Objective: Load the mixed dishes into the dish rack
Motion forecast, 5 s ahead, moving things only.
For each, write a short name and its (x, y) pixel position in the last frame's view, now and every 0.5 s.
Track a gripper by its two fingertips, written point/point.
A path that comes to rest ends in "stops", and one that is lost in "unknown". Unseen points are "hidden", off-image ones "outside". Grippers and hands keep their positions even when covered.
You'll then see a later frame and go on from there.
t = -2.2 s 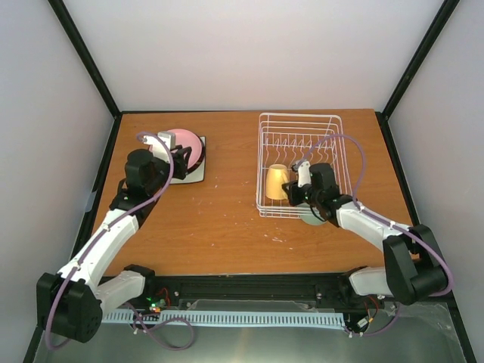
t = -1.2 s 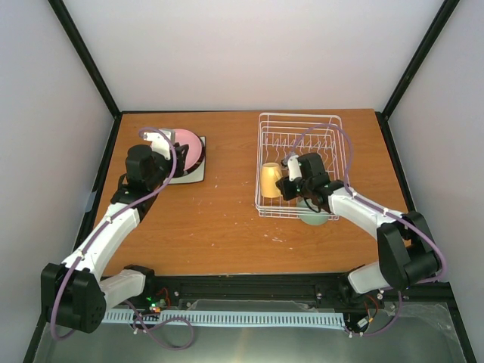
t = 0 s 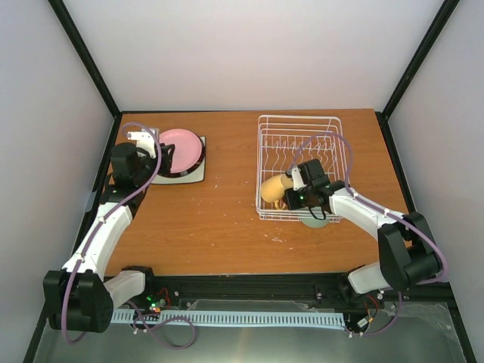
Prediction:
robot's left gripper: (165, 145)/(173, 146) (165, 145)/(173, 146) (164, 145)/(172, 145) (164, 145)/(172, 146) (164, 145)/(172, 146) (163, 145)/(172, 146) (164, 146)/(173, 147) (151, 153)/(155, 151) (154, 158)/(157, 157) (147, 157)/(153, 154) (147, 158)/(152, 155)
robot's right gripper: (283, 199)/(287, 199) (280, 199)/(282, 198) (287, 192)/(290, 191) (291, 191)/(293, 191) (287, 193)/(290, 192) (287, 194)/(291, 192) (284, 191)/(296, 185) (305, 147)/(320, 146) (279, 154)/(290, 152) (277, 155)/(288, 154) (276, 157)/(287, 155)

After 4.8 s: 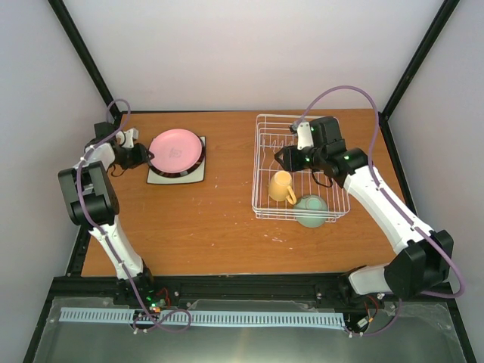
pink plate: (175, 150) (175, 150) (176, 151) (180, 148) (193, 138) (205, 130) (206, 130) (217, 135) (227, 131) (242, 131) (263, 134)
robot's left gripper: (147, 159)/(153, 156) (148, 158)/(153, 155) (153, 158)/(154, 158) (153, 152)/(154, 151) (170, 127)/(170, 127) (176, 128)/(176, 128) (177, 128)/(177, 128) (190, 131)/(190, 131) (195, 131)/(203, 132) (137, 109)/(171, 109) (112, 116)/(146, 111)
robot's right gripper: (276, 156)/(287, 154) (275, 156)/(286, 154) (274, 155)/(286, 153) (273, 154)/(284, 152) (250, 150)/(261, 149) (243, 145)/(249, 144) (234, 140)/(241, 140) (228, 137)/(232, 136) (235, 139)/(236, 139) (271, 114)/(274, 114) (295, 124)/(298, 124)

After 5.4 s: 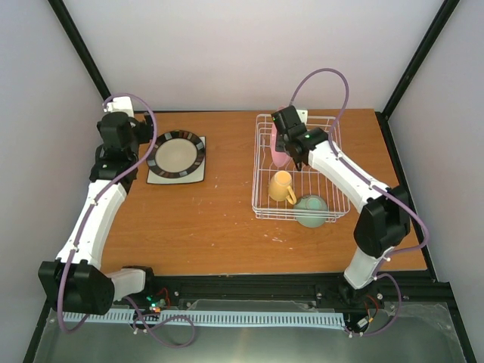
pink plate: (281, 137) (306, 134) (332, 132) (334, 141) (329, 144) (326, 146) (327, 148) (325, 149) (323, 148) (324, 148) (333, 149)
robot's left gripper: (111, 119)/(145, 115) (108, 123)/(141, 118) (111, 123)/(144, 119) (112, 124)/(144, 120) (112, 125)/(145, 121) (114, 126)/(146, 122) (114, 138)/(142, 132) (130, 153)/(147, 145) (134, 156)/(149, 149) stops
robot's right gripper: (291, 139)/(294, 139) (296, 138)/(299, 138) (339, 135)/(342, 136) (344, 143)/(347, 144) (340, 143)/(343, 144) (332, 152)/(344, 153) (337, 147)/(355, 150) (350, 128)/(374, 134) (338, 123)/(347, 125) (305, 142)/(313, 142) (327, 147)/(335, 148)

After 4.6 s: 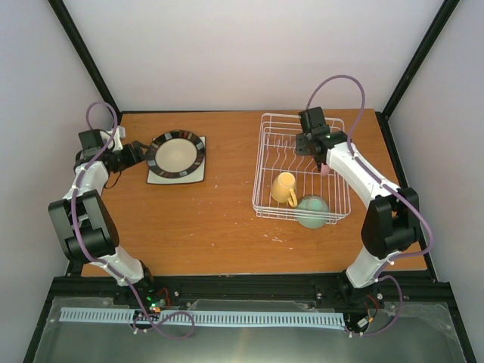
pink plate: (325, 148) (336, 149) (341, 150) stops
robot's left gripper: (135, 156)/(149, 149) (135, 156)/(149, 149) (135, 156)/(149, 149) (137, 158)/(150, 151) (144, 169)/(154, 162) (144, 165)/(154, 159) (147, 160)/(152, 155) stops
robot's right gripper: (307, 143)/(314, 143) (328, 148)/(339, 149) (326, 140)/(344, 142) (317, 135)/(335, 136) (315, 125)/(334, 125) (314, 124)/(332, 125) (313, 124)/(331, 124) (312, 124)/(331, 124) (308, 125)/(325, 125) (287, 131)/(304, 130) (223, 151)/(237, 145)

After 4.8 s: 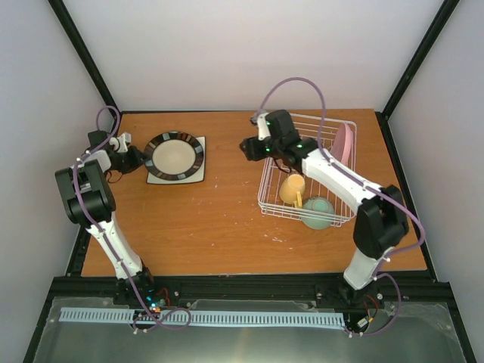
cream plate with dark striped rim: (173, 156) (174, 157) (175, 158) (176, 159) (176, 159) (177, 158) (181, 159) (187, 154) (188, 158) (188, 167) (199, 141)
robot's left gripper: (149, 159)/(150, 158) (150, 159)/(151, 158) (151, 161)/(152, 160) (152, 161)/(153, 160) (152, 161)/(153, 160) (152, 157)/(153, 157) (158, 158)/(158, 158) (162, 159)/(162, 159) (172, 158)/(175, 154) (166, 150)/(177, 143) (132, 117)/(153, 114)
robot's right gripper: (240, 146)/(255, 142) (204, 163)/(217, 157) (198, 165)/(211, 162) (199, 166)/(212, 164) (197, 169)/(204, 168) (196, 169)/(205, 168) (198, 168)/(209, 168) (204, 163)/(207, 164) (208, 152)/(209, 152) (206, 163)/(206, 163) (215, 148)/(216, 148)

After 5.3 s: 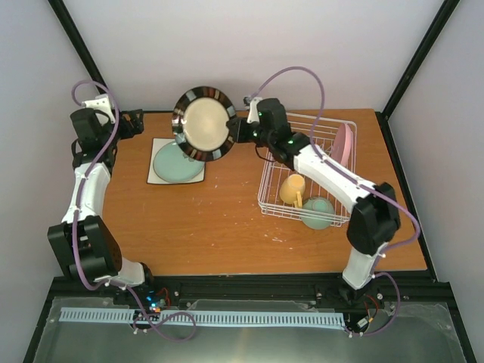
cream plate with dark striped rim: (205, 124) (280, 109) (325, 122) (339, 138) (335, 147) (328, 152) (328, 147) stops
robot's left gripper: (117, 117)/(142, 111) (114, 127)/(140, 121) (115, 129)/(141, 124) (115, 130)/(141, 125) (113, 130)/(140, 125) (112, 130)/(139, 124) (112, 130)/(139, 125) (131, 148)/(145, 141) (146, 167)/(154, 161) (152, 173)/(159, 168) (162, 169)/(165, 167)
robot's right gripper: (228, 124)/(228, 124) (299, 109)/(300, 109) (339, 129)/(340, 130) (352, 146)/(353, 146) (342, 150)/(343, 151) (332, 155)/(335, 155) (326, 142)/(347, 149) (350, 120)/(375, 132) (335, 118)/(360, 127) stops

